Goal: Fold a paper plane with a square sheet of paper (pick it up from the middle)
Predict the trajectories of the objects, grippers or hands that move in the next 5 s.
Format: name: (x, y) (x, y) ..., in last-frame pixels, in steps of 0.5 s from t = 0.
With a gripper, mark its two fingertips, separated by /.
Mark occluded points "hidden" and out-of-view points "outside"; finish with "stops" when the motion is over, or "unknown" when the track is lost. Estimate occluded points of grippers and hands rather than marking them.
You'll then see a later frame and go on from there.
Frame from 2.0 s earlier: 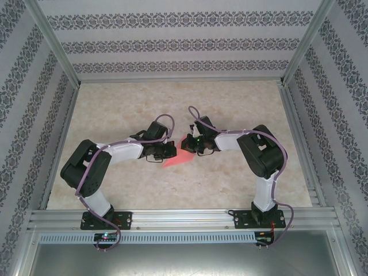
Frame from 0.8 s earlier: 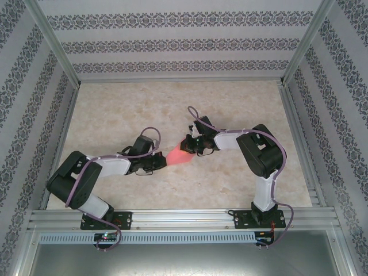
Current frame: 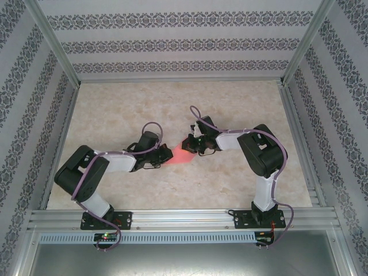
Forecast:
pink folded paper sheet: (185, 151) (185, 151) (185, 151) (185, 151) (185, 151) (185, 151) (185, 151) (185, 151) (184, 143) (183, 139) (181, 139)
robot's left gripper: (172, 156)/(173, 155) (170, 157)/(170, 157) (159, 161)/(159, 161) (151, 156)/(160, 150) (157, 146)/(173, 141) (177, 142)/(185, 142) (180, 144)/(184, 144) (182, 144)/(183, 144) (177, 130)/(177, 130) (176, 128)/(176, 128) (175, 132)/(176, 131)
robot's right gripper: (183, 148)/(183, 148) (183, 148)/(183, 148) (183, 148)/(183, 148) (185, 144)/(189, 146) (196, 137)/(205, 144) (196, 140)/(205, 147) (198, 138)/(206, 146) (197, 137)/(205, 144) (187, 127)/(193, 133) (178, 130)/(183, 136) (179, 132)/(181, 134)

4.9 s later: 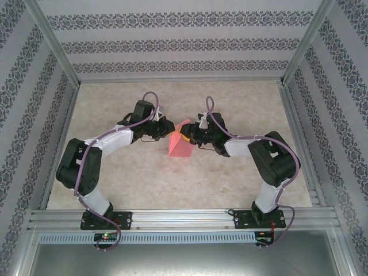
pink folded paper sheet: (182, 140) (180, 137) (177, 122) (177, 124) (176, 124) (175, 125) (175, 125) hidden (151, 131) (151, 137) (151, 138)
robot's left gripper: (175, 130)/(176, 129) (161, 136)/(171, 127) (161, 144)/(168, 130) (158, 136)/(165, 122) (166, 139)/(172, 126) (170, 133)/(172, 127) (170, 131)/(171, 130) (147, 128)/(149, 128) (141, 134)/(143, 135) (155, 138)/(171, 141) (126, 140)/(144, 132)
robot's right gripper: (179, 131)/(181, 134) (180, 133)/(180, 133) (178, 116)/(178, 117) (177, 118)/(178, 118) (175, 119)/(176, 120) (175, 119)/(175, 120) (175, 122)/(177, 127) (196, 120)/(207, 127) (204, 125)/(216, 132) (207, 128)/(219, 136) (167, 139)/(175, 140)

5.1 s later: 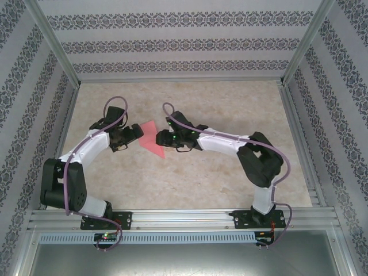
pink folded paper sheet: (151, 138) (153, 140) (160, 142) (166, 145) (169, 146) (170, 145) stops
robot's left gripper: (122, 144)/(139, 135) (118, 147)/(133, 135) (124, 147)/(139, 135) (134, 151)/(148, 139) (145, 152)/(156, 140) (155, 153)/(162, 144) (159, 154)/(164, 147) (161, 152)/(165, 147) (163, 147)/(165, 144) (164, 145)/(165, 144) (165, 144)/(165, 143)
robot's right gripper: (159, 140)/(166, 141) (152, 147)/(159, 147) (169, 153)/(176, 152) (167, 144)/(175, 145) (171, 145)/(178, 147) (172, 145)/(179, 147) (172, 144)/(178, 147) (172, 144)/(178, 147) (172, 143)/(178, 147) (174, 137)/(184, 138) (171, 153)/(177, 146)

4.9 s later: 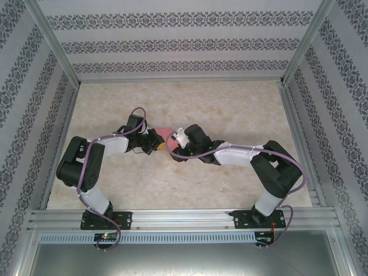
pink folded paper sheet: (168, 143) (168, 143) (168, 144) (165, 144) (163, 144) (162, 145) stops
robot's left gripper: (165, 144)/(165, 143) (165, 144)/(166, 144) (165, 145)/(165, 144) (152, 141)/(156, 135) (144, 149)/(150, 141) (142, 152)/(151, 140) (146, 150)/(154, 139) (152, 148)/(156, 142) (154, 148)/(158, 143) stops
robot's right gripper: (173, 152)/(179, 145) (170, 156)/(174, 148) (169, 150)/(172, 146) (169, 148)/(170, 147) (167, 149)/(167, 149) (163, 148)/(163, 148) (161, 147)/(161, 147) (160, 150)/(160, 150) (160, 151)/(160, 151) (160, 151)/(160, 151) (162, 150)/(164, 150)

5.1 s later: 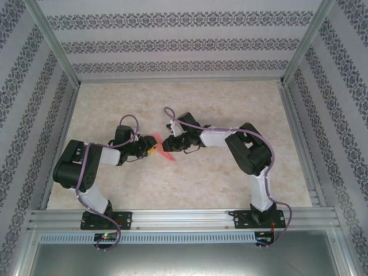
robot's left gripper: (155, 147)/(158, 143) (155, 147)/(158, 143) (156, 147)/(159, 143) (157, 148)/(161, 143) (158, 151)/(162, 146) (158, 150)/(162, 146) (158, 150)/(162, 146) (158, 150)/(162, 146) (158, 152)/(161, 147) (154, 152)/(156, 149) (154, 155)/(156, 152)
robot's right gripper: (162, 150)/(164, 150) (166, 153)/(168, 153) (168, 154)/(169, 154) (167, 152)/(168, 152) (168, 156)/(170, 155) (168, 159)/(170, 157) (169, 161)/(172, 159) (170, 161)/(171, 160) (171, 160)/(172, 159) (174, 156)/(176, 154) (174, 160)/(176, 157)

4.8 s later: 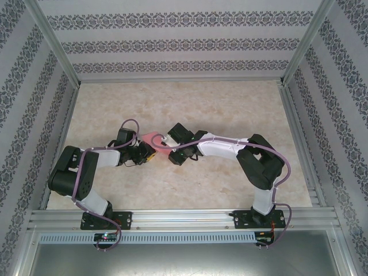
robot's right gripper: (173, 159)/(175, 157) (173, 160)/(176, 157) (173, 162)/(174, 161) (170, 160)/(176, 153) (163, 155)/(167, 147) (164, 153)/(165, 152) (161, 152)/(161, 151) (159, 152)/(159, 152) (158, 152)/(159, 152) (159, 154)/(159, 154) (159, 155)/(162, 153)

